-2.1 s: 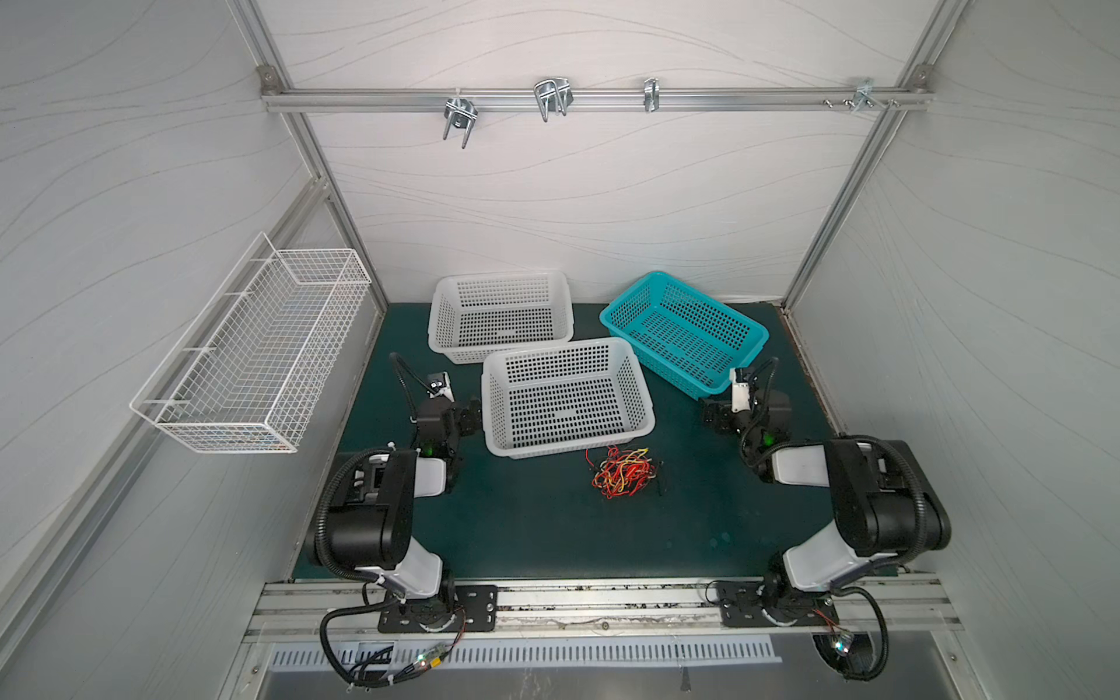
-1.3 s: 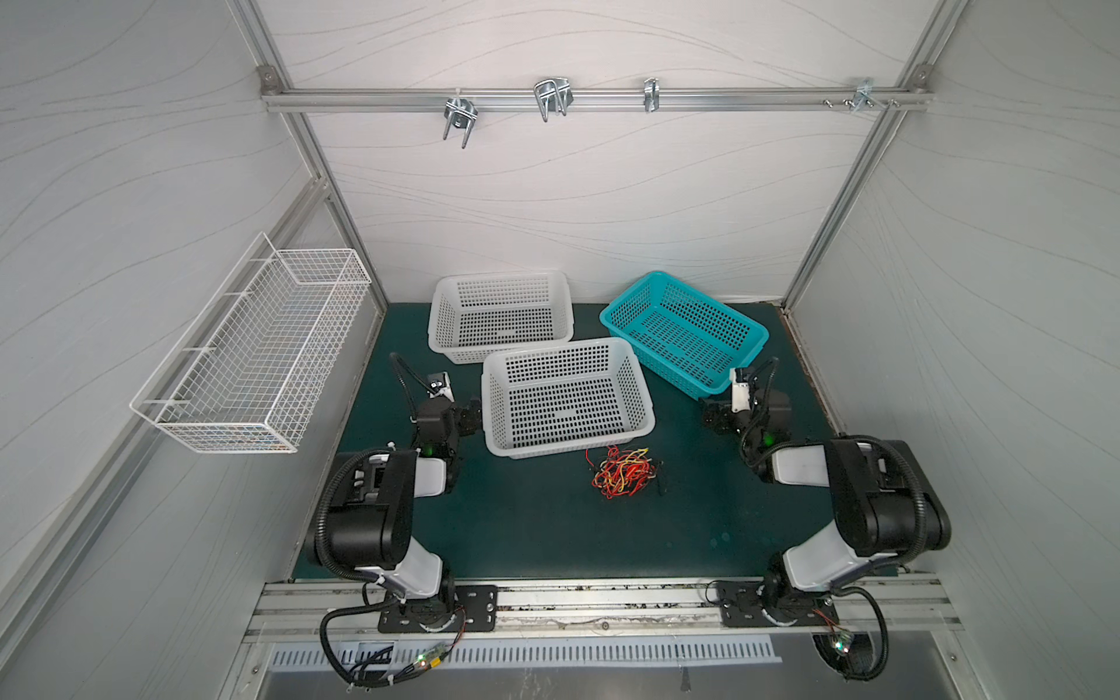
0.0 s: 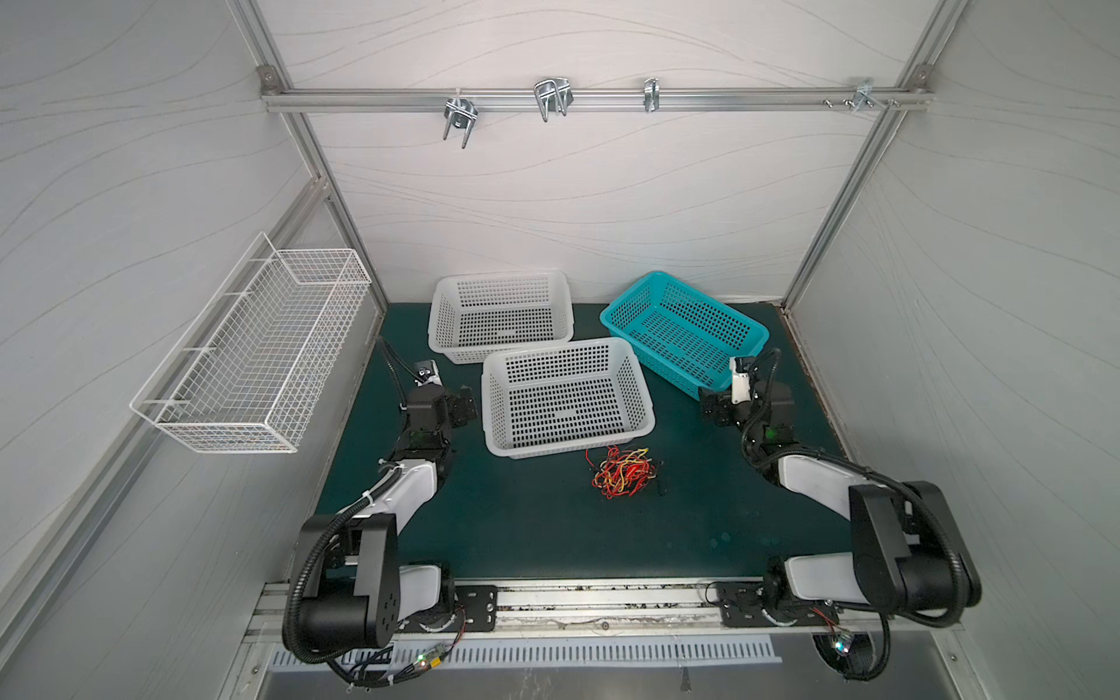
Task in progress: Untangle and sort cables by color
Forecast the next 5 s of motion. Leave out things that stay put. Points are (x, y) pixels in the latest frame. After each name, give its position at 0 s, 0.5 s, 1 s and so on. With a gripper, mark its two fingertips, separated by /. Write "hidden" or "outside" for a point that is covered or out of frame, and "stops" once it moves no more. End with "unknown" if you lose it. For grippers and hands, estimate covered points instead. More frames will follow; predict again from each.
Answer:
red and yellow cable tangle: (623, 473) (623, 473) (623, 473) (623, 473) (623, 473) (623, 473) (631, 470) (647, 465) (658, 469) stops
black cable: (621, 467) (621, 467) (621, 467) (621, 467) (621, 467) (621, 467) (629, 459) (642, 448) (651, 452) stops
black cable: (641, 473) (641, 473) (641, 473) (641, 473) (641, 473) (641, 473) (649, 468) (665, 466) (674, 471) stops
yellow cable: (623, 471) (623, 471) (623, 471) (623, 471) (623, 471) (623, 471) (631, 464) (647, 457) (657, 463) stops
left gripper: (474, 395)/(474, 415) (487, 401)/(489, 422) (530, 417)/(530, 442) (579, 445)/(572, 471) (595, 458)/(590, 481) (599, 457)/(593, 480) (600, 458)/(594, 481) (607, 456)/(599, 479) (626, 454)/(617, 475) (644, 448)/(634, 465) (659, 437)/(651, 449)
right gripper: (700, 394)/(700, 415) (685, 402)/(687, 424) (668, 427)/(675, 452) (659, 452)/(667, 475) (652, 452)/(659, 474) (647, 452)/(654, 474) (654, 448)/(657, 459) (664, 436)/(668, 445) (673, 442)/(676, 450) (673, 449)/(677, 458) (681, 448)/(685, 464)

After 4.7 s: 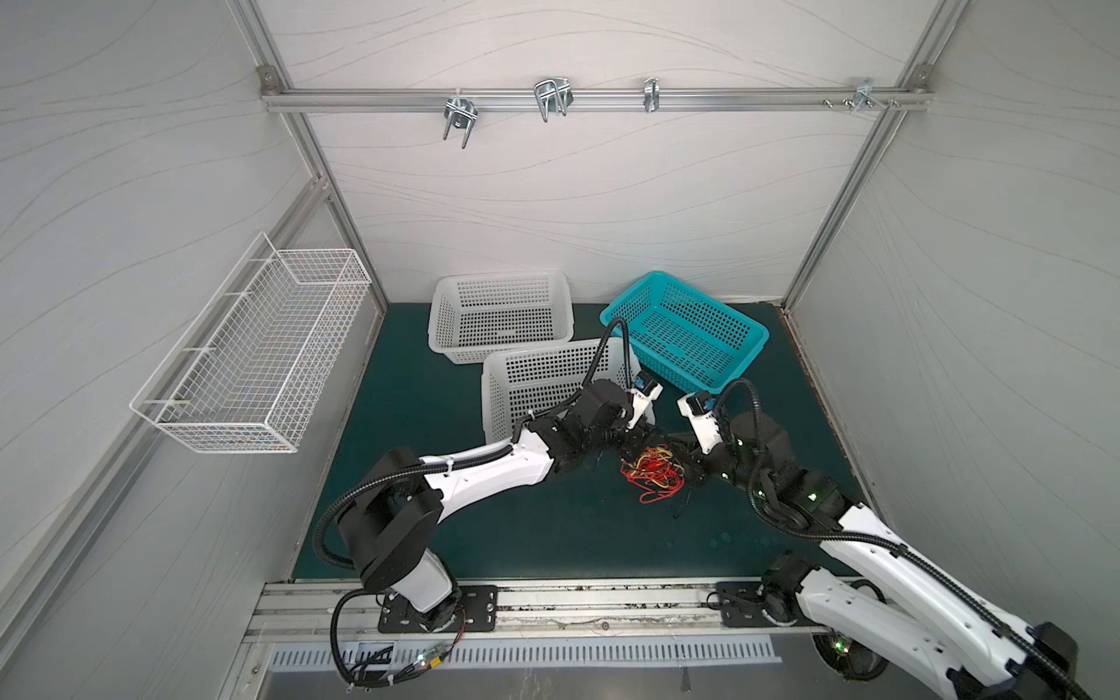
red and yellow cable tangle: (655, 474) (664, 468) (671, 455) (684, 446) (692, 435) (675, 457) (661, 460) (660, 460) (674, 450) (695, 454) (696, 454)
black cable: (649, 459) (660, 446) (671, 426) (688, 397) (697, 377) (686, 376) (678, 378) (668, 372) (648, 357) (585, 338) (571, 372)
black cable: (672, 474) (677, 471) (682, 459) (693, 453) (701, 444) (687, 458) (674, 460) (672, 460) (685, 452) (705, 454) (705, 454)
yellow cable: (655, 467) (665, 466) (673, 452) (685, 445) (695, 440) (678, 457) (663, 460) (662, 460) (676, 450) (696, 454) (696, 454)
left gripper: (649, 444)/(639, 460) (666, 432)/(659, 442) (690, 402)/(684, 409) (719, 369)/(715, 376) (733, 348)/(730, 355) (720, 346)/(716, 353) (711, 350)/(708, 357) (699, 340)/(695, 347) (669, 315)/(666, 322) (597, 304)/(597, 313) (571, 331)/(570, 339)
right gripper: (672, 450)/(675, 459) (687, 447)/(691, 468) (708, 461)/(711, 484) (704, 460)/(707, 474) (708, 451)/(710, 462) (691, 448)/(692, 459) (671, 453)/(673, 462) (669, 455)/(671, 464) (689, 452)/(691, 461) (707, 456)/(709, 464) (706, 455)/(708, 464)

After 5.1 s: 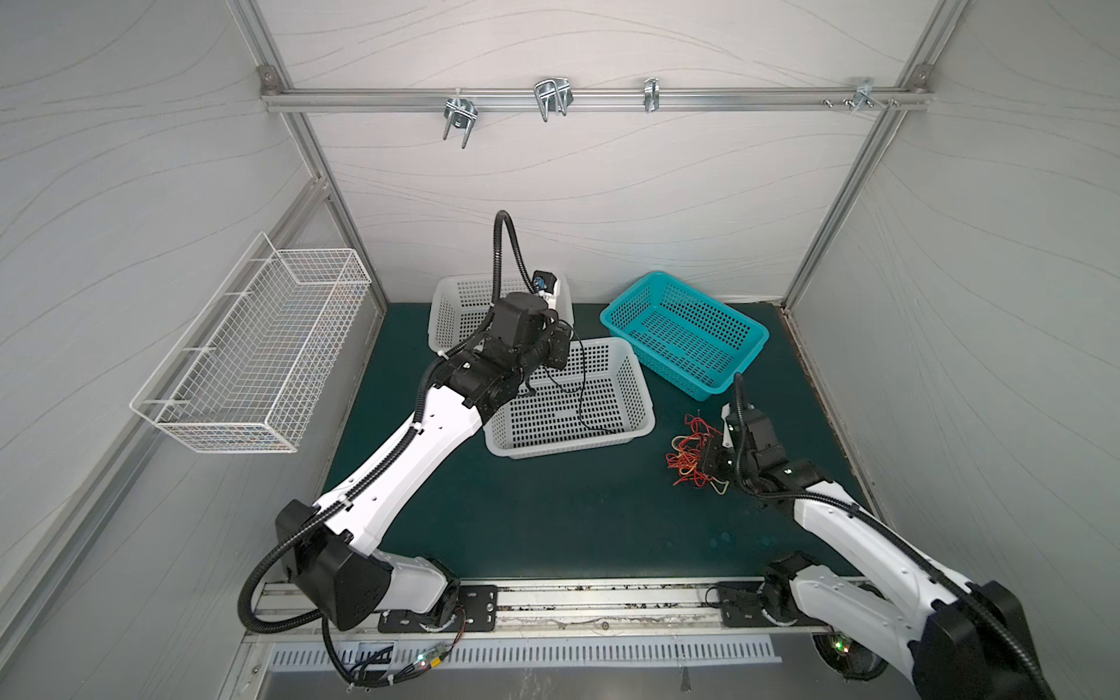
red and yellow cable tangle: (695, 453) (679, 445) (673, 440) (676, 444) stops
black cable: (571, 381) (565, 409) stops
black cable: (703, 453) (690, 444) (683, 438) (687, 439) (690, 439) (687, 439) (684, 439) (684, 439) (684, 436) (684, 419) (683, 398)
yellow cable: (695, 453) (679, 446) stops
left gripper: (569, 338)/(567, 346) (573, 377)/(568, 388) (583, 387)/(576, 405) (597, 379)/(589, 405) (647, 407)/(632, 430) (664, 420)/(650, 441) (670, 423)/(655, 444) (672, 422)/(656, 444) (674, 423)/(658, 446) (679, 421)/(663, 444) (686, 409)/(672, 430)
right gripper: (705, 455)/(707, 464) (691, 445)/(693, 454) (687, 435)/(688, 444) (690, 433)/(692, 443) (697, 426)/(699, 444) (721, 421)/(723, 442) (727, 439)/(730, 459) (723, 454)/(726, 470) (724, 433)/(726, 444) (720, 393)/(722, 401) (705, 363)/(707, 370)

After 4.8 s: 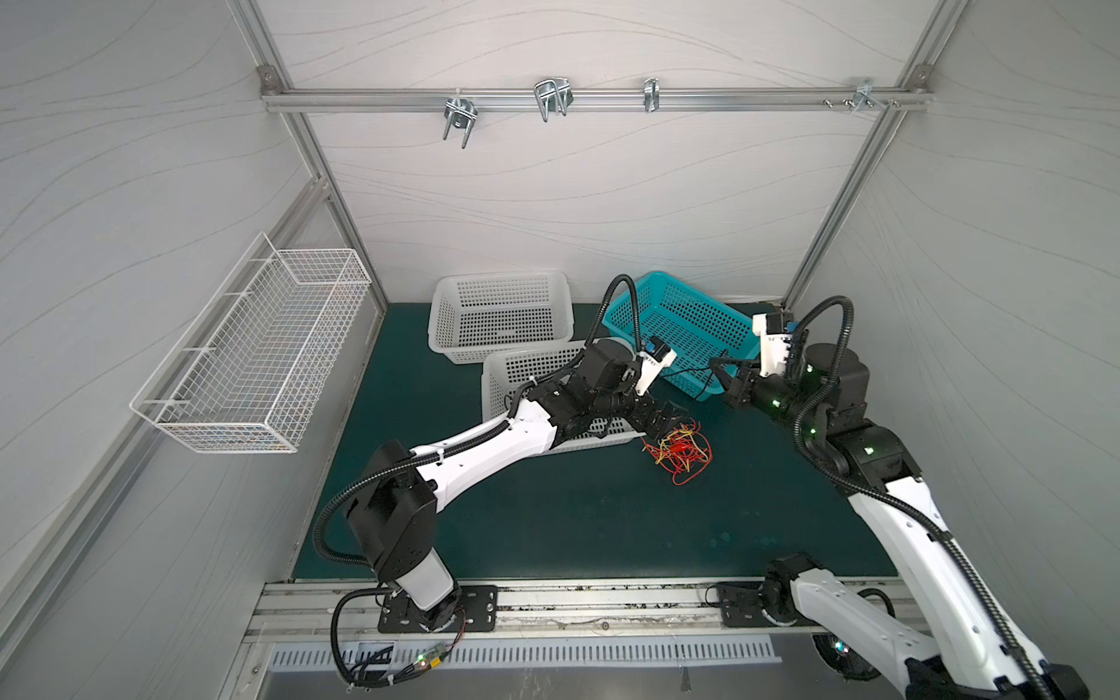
red and yellow cable tangle: (679, 452) (677, 450) (676, 449) (672, 446) (668, 441) (665, 438) (655, 448) (653, 453) stops
black cable: (683, 399) (683, 397) (683, 392) (688, 376) (686, 365) (675, 357) (662, 354) (651, 351) (643, 348) (638, 351) (614, 367)
yellow cable: (675, 450) (674, 448) (673, 447) (669, 445) (664, 444) (659, 443) (650, 448) stops
left gripper: (681, 415)/(665, 437) (695, 401)/(683, 420) (694, 386)/(686, 399) (700, 363)/(695, 372) (704, 335)/(699, 344) (696, 317)/(691, 326) (676, 328)/(670, 336) (662, 337)/(657, 346) (656, 341)/(650, 350) (649, 345)/(644, 353) (623, 362)/(618, 370)
right gripper: (711, 362)/(712, 369) (697, 364)/(698, 371) (695, 363)/(698, 372) (708, 395)/(712, 413) (712, 426)/(715, 449) (704, 430)/(705, 453) (684, 426)/(686, 446) (682, 423)/(684, 443) (677, 428)/(679, 444) (663, 439)/(667, 452) (673, 440)/(676, 452)

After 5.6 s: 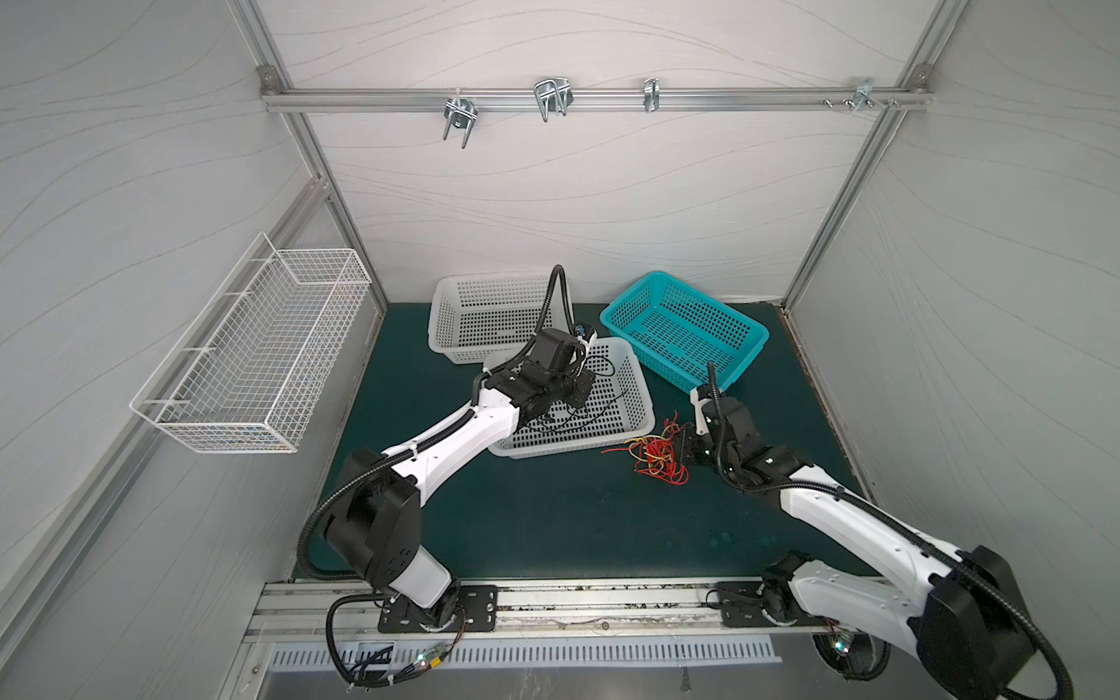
red and yellow cable tangle: (656, 455) (656, 454) (656, 452) (656, 452) (656, 452) (669, 446) (683, 429) (684, 430) (683, 433) stops
black cable: (586, 385) (589, 397) (588, 402) (574, 404) stops
yellow cable: (651, 452) (651, 452) (651, 452) (651, 452) (651, 452) (661, 450) (675, 439) stops
left gripper: (591, 383)/(586, 390) (593, 407)/(586, 415) (607, 409)/(595, 432) (619, 383)/(607, 408) (605, 394)/(593, 418) (641, 404)/(623, 427) (656, 418)/(641, 437) (660, 415)/(644, 434) (665, 425)/(649, 443) (665, 429)/(653, 444) (665, 429)/(658, 437)
right gripper: (684, 441)/(686, 452) (681, 438)/(683, 449) (677, 436)/(679, 446) (677, 434)/(679, 444) (677, 434)/(679, 444) (689, 436)/(691, 446) (709, 427)/(711, 437) stops

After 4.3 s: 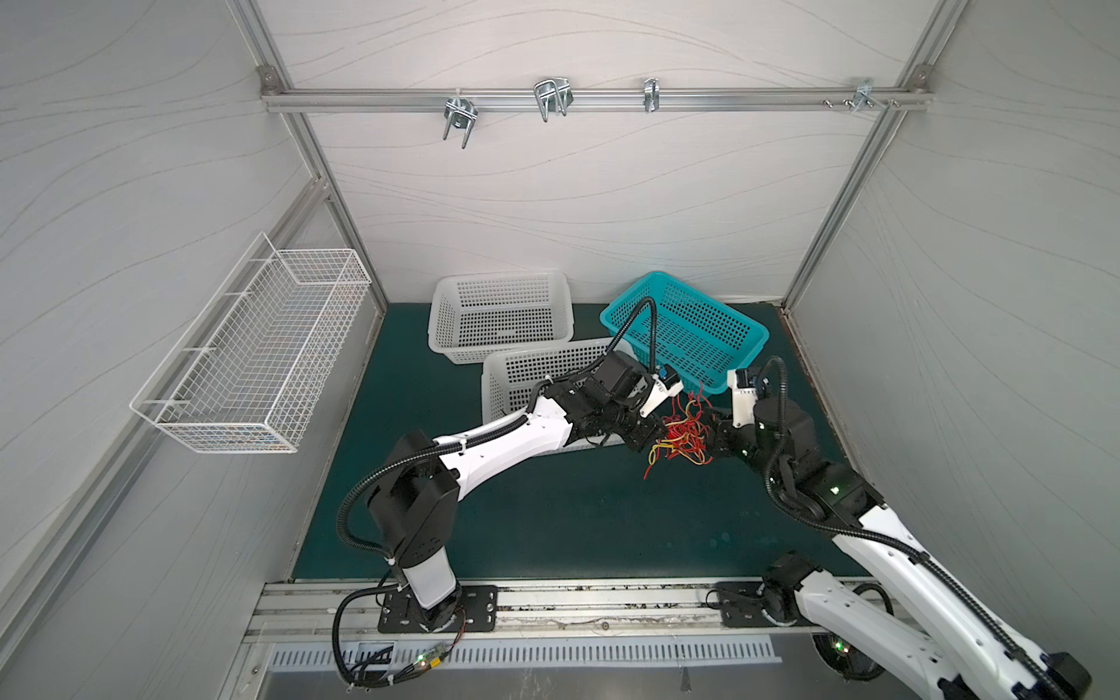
red and yellow cable tangle: (683, 434) (683, 439) (681, 446) (689, 450) (692, 450) (682, 450) (665, 450) (660, 448) (665, 445) (692, 429) (687, 434)
yellow cable: (675, 439) (677, 435) (683, 406) (653, 360) (599, 328) (567, 313) hidden (497, 332) stops
left gripper: (665, 429)/(651, 446) (665, 429)/(656, 440) (663, 410)/(657, 418) (641, 376)/(635, 383) (599, 345)/(594, 353) (554, 320)/(550, 328) (526, 319)/(521, 324) (528, 326)/(516, 334) (561, 326)/(555, 347) (618, 366)/(604, 389) (657, 400)/(640, 421)
right gripper: (707, 429)/(709, 439) (706, 429)/(707, 439) (708, 434)/(710, 444) (722, 443)/(724, 453) (727, 445)/(729, 456) (717, 445)/(719, 456) (700, 444)/(702, 454) (697, 438)/(699, 449) (702, 432)/(704, 442) (730, 423)/(732, 434) (724, 422)/(725, 432)

